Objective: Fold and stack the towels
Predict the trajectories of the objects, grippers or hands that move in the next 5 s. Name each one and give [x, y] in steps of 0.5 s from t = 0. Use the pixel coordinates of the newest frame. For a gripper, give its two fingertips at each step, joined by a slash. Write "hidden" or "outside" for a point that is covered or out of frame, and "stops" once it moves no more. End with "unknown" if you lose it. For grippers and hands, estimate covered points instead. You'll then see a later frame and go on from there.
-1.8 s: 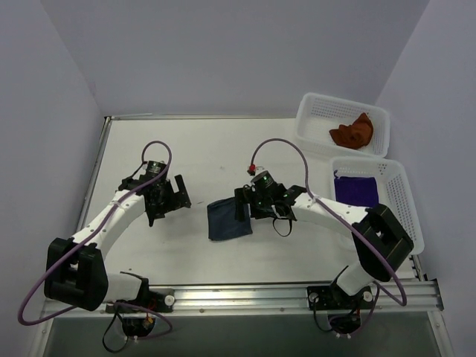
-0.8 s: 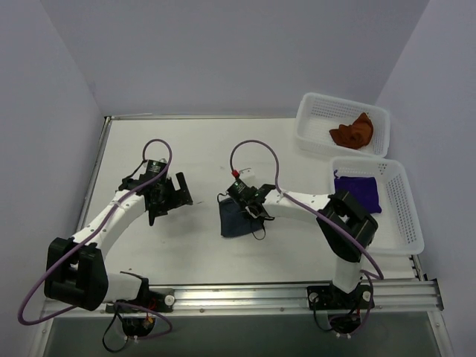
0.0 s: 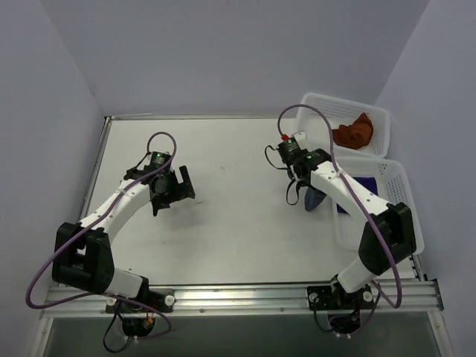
blue-grey towel: [315, 193] [331, 190] [343, 182] [353, 191] stops
rust-brown towel: [353, 133] [353, 133] [353, 133] [353, 133] [353, 133] [353, 133] [353, 133] [332, 115] [298, 82] [249, 191] [249, 195]
left gripper: [183, 167]/[156, 174] [184, 167]/[157, 173] [184, 164]/[157, 171] [184, 164]/[157, 171] [186, 164]/[158, 170] [185, 156]/[158, 163] [184, 151]/[158, 157] [182, 150]/[154, 157] [172, 144]/[142, 156] [168, 159]/[138, 170] [189, 177]/[162, 183]
right gripper: [306, 181]/[309, 179] [329, 177]/[332, 176] [346, 173]/[349, 173] [351, 181]/[355, 182] [352, 183]/[356, 184] [350, 130]/[394, 132] [339, 124]/[373, 127] [333, 110]/[339, 112] [308, 78]/[312, 80] [269, 163]/[302, 168] [260, 205]/[286, 204]

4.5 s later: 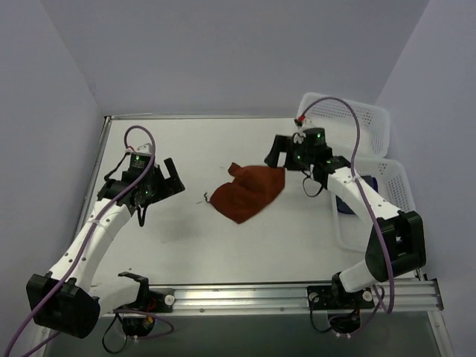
rust-brown towel: [249, 191] [249, 195] [249, 195] [250, 195] [249, 196] [237, 190] [228, 201] [230, 211] [231, 215] stops
left gripper: [168, 159]/[138, 170] [189, 177]/[162, 183] [208, 178]/[187, 182] [210, 195]/[203, 197] [210, 199]/[206, 199] [199, 189]/[195, 190] [197, 187]/[190, 189] [195, 165]/[174, 168] [187, 165]/[159, 170] [186, 165]/[161, 173] [192, 165]/[175, 170]
right gripper: [269, 163]/[302, 168] [260, 205]/[286, 203] [259, 192]/[284, 189] [238, 171]/[262, 165] [238, 169]/[246, 166] [251, 167]/[255, 167] [253, 173]/[260, 175] [253, 176]/[272, 175] [257, 185]/[285, 184] [250, 177]/[276, 178] [246, 169]/[269, 169]

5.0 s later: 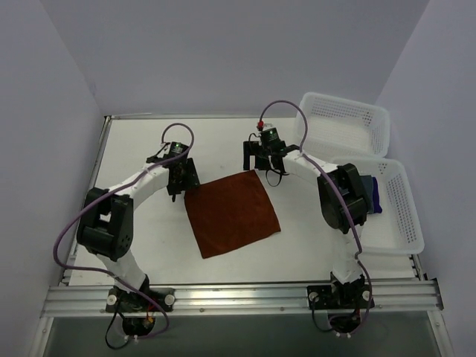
rust-brown towel: [231, 215] [231, 215] [231, 215] [231, 215] [231, 215] [231, 214] [222, 196] [224, 198] [225, 208] [225, 210] [228, 212]
left gripper: [192, 165]/[175, 170] [191, 177]/[181, 180] [190, 188]/[187, 190] [190, 187]/[186, 189] [189, 187]/[185, 188] [189, 187]/[185, 188] [190, 160]/[186, 161] [185, 174]/[181, 175] [186, 202]/[182, 202] [187, 209]/[184, 210] [190, 219]/[186, 220]
right gripper: [246, 169]/[269, 169] [250, 170]/[264, 170] [254, 172]/[259, 171] [254, 172]/[259, 172] [255, 173]/[259, 172] [255, 173]/[259, 172] [259, 163]/[263, 162] [263, 169]/[266, 169] [261, 197]/[265, 197] [269, 202]/[272, 202] [271, 216]/[275, 216]

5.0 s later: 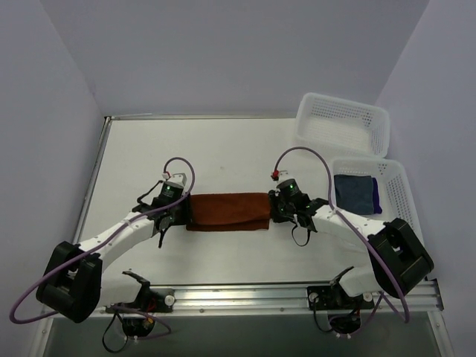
left gripper: [190, 219]/[186, 220] [190, 195]/[164, 197] [190, 188]/[173, 192] [190, 208]/[186, 210] [203, 207]/[199, 209] [217, 206]/[213, 208] [231, 205]/[227, 207] [241, 191]/[230, 195] [234, 167]/[209, 175] [186, 167]/[160, 180] [161, 180]/[137, 196]
right gripper: [271, 216]/[275, 216] [263, 224]/[288, 224] [264, 217]/[274, 216] [265, 216]/[269, 216] [261, 217]/[265, 217] [256, 219]/[260, 219] [252, 220]/[256, 220] [253, 222]/[257, 222] [257, 223]/[268, 223] [240, 223]/[264, 216] [224, 226]/[239, 213]

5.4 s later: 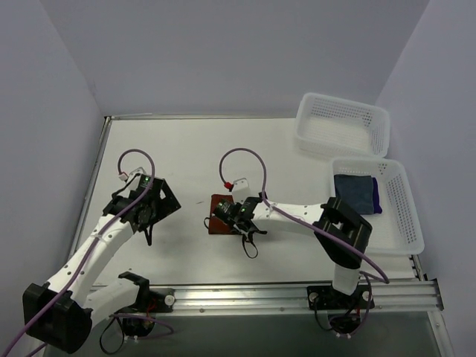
rust-brown towel: [230, 215] [230, 215] [230, 215] [232, 206] [234, 198] [234, 193] [234, 190] [242, 193] [280, 197] [320, 193] [344, 184]
left gripper: [163, 180]/[138, 196] [163, 179]/[138, 195] [162, 179]/[138, 193] [158, 177]/[134, 192] [154, 175]/[131, 191] [153, 173]/[129, 189] [151, 172]/[128, 187] [151, 172]/[128, 187] [152, 173]/[129, 188] stops
right gripper: [234, 229]/[245, 215] [227, 243]/[244, 230] [220, 256]/[243, 244] [229, 230]/[252, 221] [237, 207]/[259, 201] [239, 197]/[260, 190] [241, 192]/[254, 187] [248, 193]/[252, 191] [279, 192]/[282, 190] [315, 183]/[319, 182] [344, 176]/[348, 176]

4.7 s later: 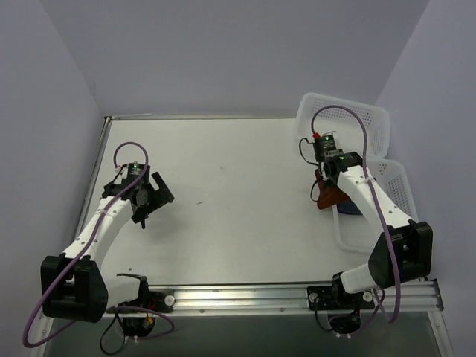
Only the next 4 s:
rust-brown towel: [332, 190] [347, 183] [351, 186] [355, 189] stops
left gripper: [155, 173]/[132, 188] [156, 170]/[132, 184] [158, 167]/[135, 182] [161, 166]/[137, 181] [161, 166]/[137, 181] [162, 166]/[138, 181] [162, 166]/[138, 181] [160, 164]/[136, 179] [143, 155]/[117, 172]
right gripper: [326, 179]/[329, 178] [347, 176]/[350, 176] [351, 181]/[354, 181] [353, 185]/[358, 186] [350, 186]/[357, 188] [347, 188]/[356, 190] [343, 191]/[354, 194] [344, 184]/[366, 190] [360, 158]/[411, 177]

